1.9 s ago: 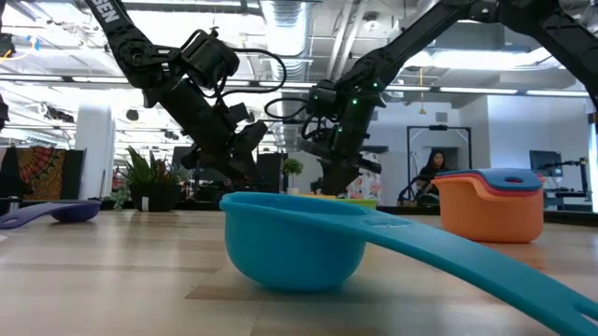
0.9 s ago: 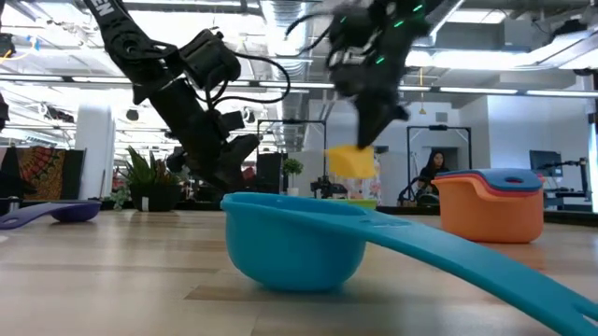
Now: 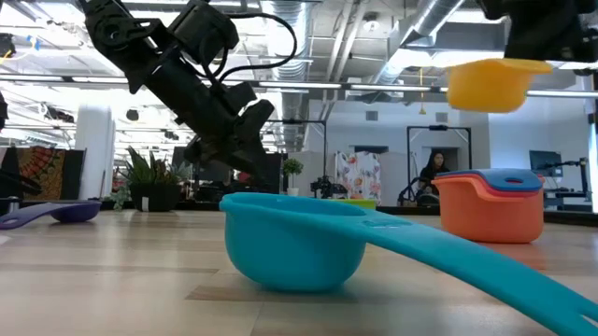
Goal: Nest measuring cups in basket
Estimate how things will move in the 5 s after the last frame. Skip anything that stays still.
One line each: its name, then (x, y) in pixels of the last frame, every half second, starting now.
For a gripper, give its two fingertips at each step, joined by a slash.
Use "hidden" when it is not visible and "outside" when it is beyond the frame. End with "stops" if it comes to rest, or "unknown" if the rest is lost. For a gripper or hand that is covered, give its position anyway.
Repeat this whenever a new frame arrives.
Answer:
yellow measuring cup: (493, 85) (491, 110) (487, 133) (489, 185) stops
green measuring cup: (353, 208) (353, 208) (353, 208) (353, 208) (353, 208) (353, 208) (353, 208) (347, 208) (342, 193) (370, 127) (374, 105)
robot's left gripper: (262, 175)/(272, 172) (258, 178)/(269, 176) (256, 179)/(266, 178) (254, 181)/(264, 180) (273, 170)/(283, 165) (318, 184)/(330, 177) (333, 194)/(342, 192) (329, 212)/(334, 211) (335, 199)/(335, 199) (371, 110)/(371, 110) (366, 81)/(367, 81)
robot's right gripper: (502, 82)/(503, 83) (505, 112)/(508, 114) (503, 116)/(509, 120) (512, 141)/(518, 144) (497, 105)/(501, 109) (499, 97)/(502, 101) (518, 90)/(520, 95) (524, 85)/(525, 91) (461, 86)/(464, 91) (394, 65)/(403, 78) (387, 76)/(394, 86)

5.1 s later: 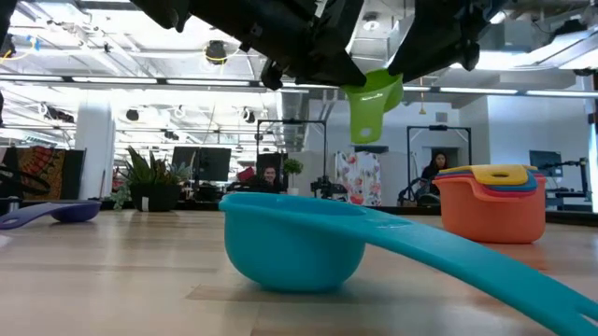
green measuring cup: (373, 103) (383, 108) (394, 113) (424, 111) (488, 109) (491, 141) (501, 156) (503, 166) (505, 175) stops
robot's left gripper: (367, 78)/(368, 78) (381, 55)/(381, 54) (384, 50)/(384, 50) (371, 38)/(372, 37) (362, 54)/(363, 54) (359, 64)/(360, 63) (353, 77)/(354, 77) (322, 126)/(322, 126) (310, 142)/(311, 142) (393, 180)/(393, 180) (452, 191)/(452, 191)
robot's right gripper: (386, 77)/(392, 86) (383, 91)/(386, 94) (383, 94)/(383, 94) (440, 98)/(440, 98) (504, 98)/(504, 98) (501, 130)/(502, 132) (494, 133)/(496, 140) (591, 137)/(589, 143) outside outside (592, 197)/(591, 199)

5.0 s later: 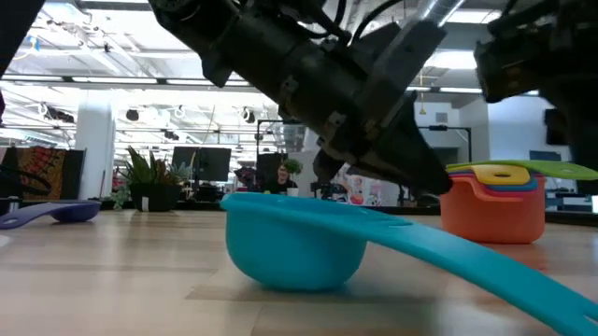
green measuring cup: (505, 175) (488, 177) stops
teal measuring cup: (364, 252) (364, 252) (364, 252) (364, 252) (364, 252) (371, 251) (377, 231) (417, 175) (481, 102) (482, 104) (500, 119)
robot's left gripper: (452, 191)/(452, 191) (456, 191)/(457, 191) (403, 174)/(403, 174) (339, 180)/(339, 180) (249, 76)/(250, 75) (191, 85)/(195, 79) (193, 85)/(200, 76) (190, 88)/(198, 80) (204, 93)/(212, 88) (212, 105)/(217, 105) (225, 110)/(230, 113)
robot's right gripper: (592, 197)/(591, 199) (535, 169)/(534, 172) (537, 122)/(536, 127) (461, 78)/(458, 92) (319, 52)/(314, 74) (294, 173)/(281, 179) (312, 224)/(308, 224) (329, 132)/(329, 132) (461, 83)/(462, 84) (482, 84)/(485, 85) (510, 98)/(511, 98)

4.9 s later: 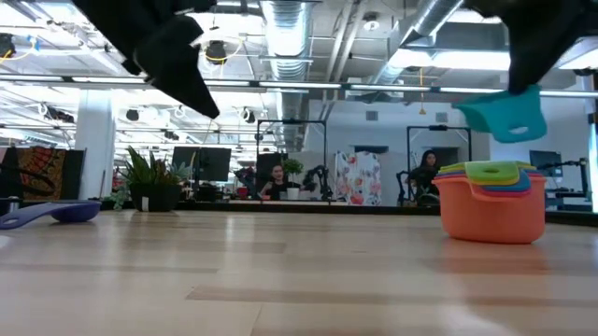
teal measuring cup: (502, 114) (491, 139) (490, 154) (488, 169) stops
purple measuring cup: (50, 214) (50, 214) (50, 214) (50, 214) (50, 214) (50, 214) (50, 214) (50, 214) (50, 214) (50, 214) (103, 203)
robot's left gripper: (219, 109)/(223, 111) (243, 123)/(248, 125) (241, 130)/(244, 134) (172, 136)/(173, 142) (139, 151)/(143, 152) (125, 153)/(129, 153) (112, 160)/(117, 160) (108, 163)/(114, 161) (98, 167)/(105, 165) (87, 189)/(92, 192) (71, 211)/(72, 214)
robot's right gripper: (512, 97)/(513, 97) (507, 125)/(508, 126) (503, 138)/(517, 144) (430, 83)/(448, 98) (349, 14)/(361, 39) (311, 32)/(320, 55) (315, 49)/(325, 67) (323, 47)/(333, 64) (320, 45)/(331, 63) (326, 26)/(335, 47) (328, 26)/(337, 47)

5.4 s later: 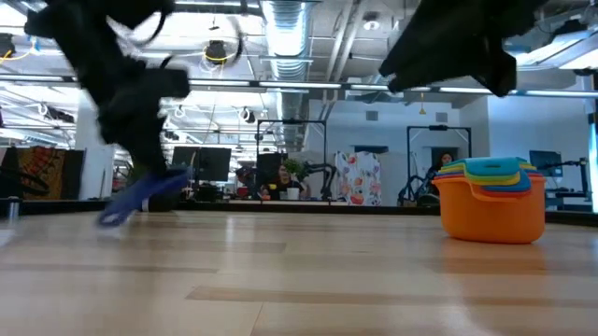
purple measuring cup: (146, 195) (277, 77) (332, 83) (369, 66) (472, 47) (520, 64) (505, 103) (500, 119) (498, 129) (495, 140) (489, 152)
robot's left gripper: (167, 179)/(167, 179) (277, 74)/(277, 74) (320, 75)/(320, 75) (333, 73)/(333, 72) (334, 80)/(341, 67) (336, 93)/(342, 82) (334, 100)/(338, 92) (332, 106)/(337, 99) (329, 113)/(334, 107) (324, 122)/(329, 117) (321, 128)/(325, 122)
robot's right gripper: (374, 73)/(384, 90) (336, 25)/(350, 56) (316, 52)/(331, 77) (342, 64)/(343, 66) (453, 30)/(454, 32) (498, 66)/(500, 69) (471, 92)/(474, 96) (467, 113)/(471, 118) (463, 109)/(470, 117) (464, 120)/(475, 131) (482, 127)/(493, 138)

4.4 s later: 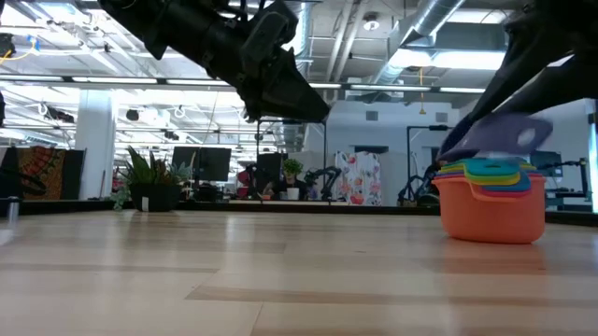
purple measuring cup: (496, 137) (490, 150) (469, 164) (469, 164) (470, 164) (476, 164) (479, 163) (479, 163) (479, 163) (479, 163) (472, 162)
orange measuring cup: (491, 209) (488, 210) (488, 210) (488, 210) (488, 210) (487, 210) (485, 210) (485, 210) (485, 210) (485, 210) (478, 210)
robot's left gripper: (326, 119)/(330, 113) (322, 126)/(327, 121) (321, 128)/(326, 122) (326, 146)/(327, 137) (408, 165)/(414, 152) (442, 163)/(453, 149) (452, 151)/(461, 135) (460, 133)/(468, 113) (438, 79)/(436, 47) (386, 116)/(381, 91) (369, 142)/(367, 122)
robot's right gripper: (463, 119)/(473, 129) (477, 128)/(488, 139) (502, 119)/(513, 129) (555, 126)/(565, 132) outside (539, 200)/(549, 205) (531, 187)/(541, 193) (537, 117)/(551, 126) (482, 119)/(521, 141) (487, 154)/(522, 191) (476, 179)/(511, 215)

